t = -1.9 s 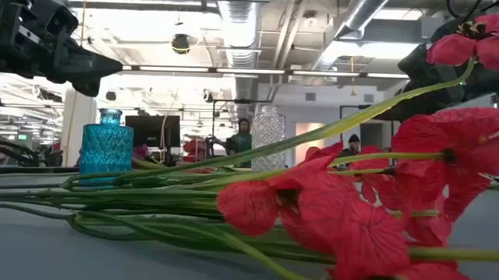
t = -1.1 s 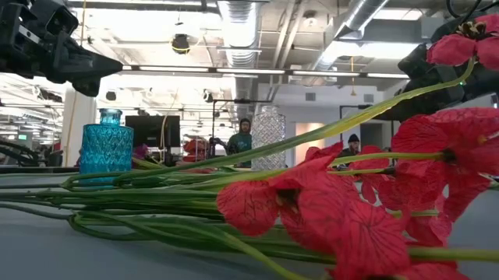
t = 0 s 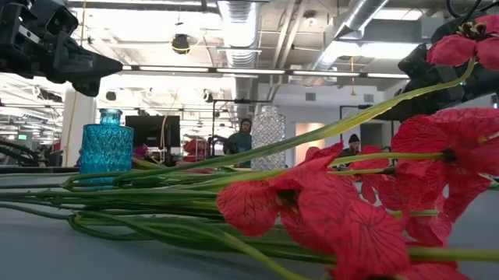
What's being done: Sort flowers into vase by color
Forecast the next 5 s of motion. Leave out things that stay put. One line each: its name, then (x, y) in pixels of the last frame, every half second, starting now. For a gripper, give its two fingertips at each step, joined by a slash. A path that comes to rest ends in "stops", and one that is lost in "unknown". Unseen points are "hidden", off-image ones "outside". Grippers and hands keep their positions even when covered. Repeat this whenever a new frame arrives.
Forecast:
robot's left gripper: (120, 69)/(120, 69) (123, 70)/(123, 70) (128, 69)/(128, 69) (128, 81)/(128, 81) (141, 45)/(141, 45) (155, 28)/(155, 27) (117, 64)/(122, 63) (92, 94)/(97, 96) (45, 144)/(51, 146) (21, 177)/(29, 180) (46, 172)/(53, 175)
robot's right gripper: (368, 116)/(367, 117) (368, 116)/(367, 117) (368, 116)/(367, 117) (368, 116)/(367, 116) (361, 94)/(361, 95) (362, 79)/(361, 82) (361, 81)/(360, 84) (361, 98)/(360, 101) (363, 111)/(361, 114) stops

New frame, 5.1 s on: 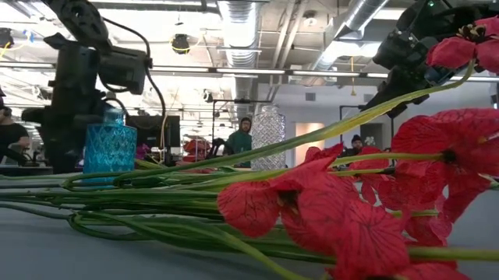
green leafy sprig: (41, 177) (41, 177) (41, 177) (29, 175) (28, 156) (71, 110) (146, 37) (224, 4) (250, 6) (253, 8) (253, 10)
robot's left gripper: (52, 169)/(59, 171) (52, 169)/(59, 172) (53, 179)/(59, 183) (52, 182)/(52, 182) (52, 151)/(52, 151) (124, 97)/(124, 97) (172, 6)/(172, 6) outside (275, 9)/(275, 9) (274, 13)/(274, 13) (272, 24)/(272, 21)
robot's right gripper: (363, 112)/(361, 115) (363, 112)/(361, 115) (363, 113)/(361, 115) (365, 115)/(363, 117) (368, 119)/(366, 121) (353, 92)/(351, 95) (350, 41)/(346, 41) outside (282, 19)/outside (264, 32)/(261, 12) (261, 24)/(261, 23)

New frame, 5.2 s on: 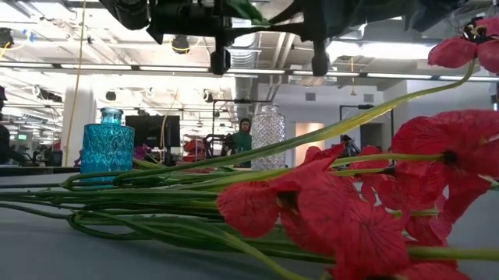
green leafy sprig: (253, 12) (293, 19) (285, 13) (277, 8) (276, 9) (275, 10) (274, 11) (276, 14) (277, 16) (267, 14) (251, 11)
robot's left gripper: (266, 26)/(266, 21) (251, 36)/(251, 24) (271, 17)/(270, 9) (275, 24)/(277, 14) (278, 18)/(280, 8) (278, 15)/(280, 5) (290, 26)/(293, 17) (284, 25)/(287, 16) (285, 21)/(285, 20) (275, 11)/(275, 11) (260, 19)/(260, 18)
robot's right gripper: (266, 30)/(266, 29) (285, 23)/(285, 23) outside outside outside outside outside outside outside/(272, 2) (309, 2)/(299, 22) (339, 28)/(326, 47)

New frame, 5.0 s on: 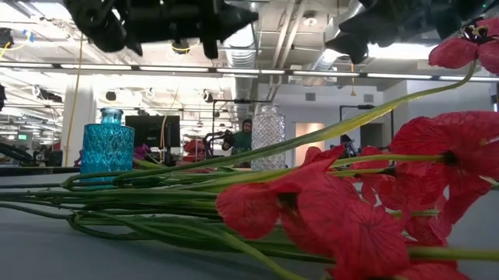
green leafy sprig: (251, 11) (261, 35) (262, 54) (261, 78) (263, 89) (264, 93) stops
robot's left gripper: (260, 19)/(260, 18) (272, 40)/(272, 40) (272, 57)/(272, 57) (271, 78)/(273, 71) (252, 87)/(252, 82) (204, 82)/(201, 75) (198, 45)/(194, 36) (187, 31)/(182, 22) stops
robot's right gripper: (339, 28)/(326, 47) (340, 29)/(326, 49) (340, 29)/(326, 49) (343, 36)/(330, 57) (348, 45)/(335, 66) (393, 103)/(399, 119) (448, 152)/(470, 155) (461, 180)/(488, 175) (460, 178)/(487, 172) (470, 190)/(497, 185) (444, 181)/(444, 181)

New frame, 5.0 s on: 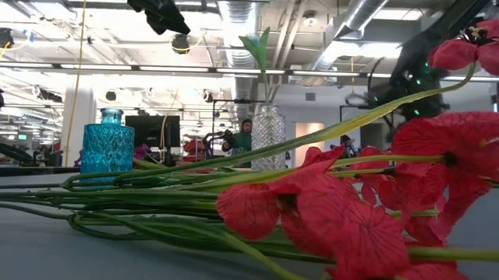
pale flower with thin stem: (394, 148) (363, 79) hidden hidden (245, 9) (228, 7) (211, 4) (199, 3) (196, 3) hidden hidden
robot's left gripper: (188, 32)/(183, 23) (193, 12)/outside outside outside outside outside outside outside outside outside outside
robot's right gripper: (444, 181)/(444, 181) (347, 76)/(347, 77) outside outside outside outside outside outside outside/(350, 6) outside outside

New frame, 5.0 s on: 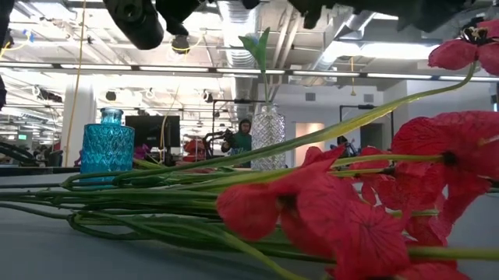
pale flower with thin stem: hidden hidden hidden hidden (232, 3) (277, 4) (287, 16) (273, 12) (258, 9) (252, 4) hidden
robot's left gripper: outside outside outside outside outside outside (300, 12)/outside (299, 11)/(299, 11) outside outside outside
robot's right gripper: outside outside outside outside outside outside outside outside/(290, 2) outside/(300, 3) outside outside

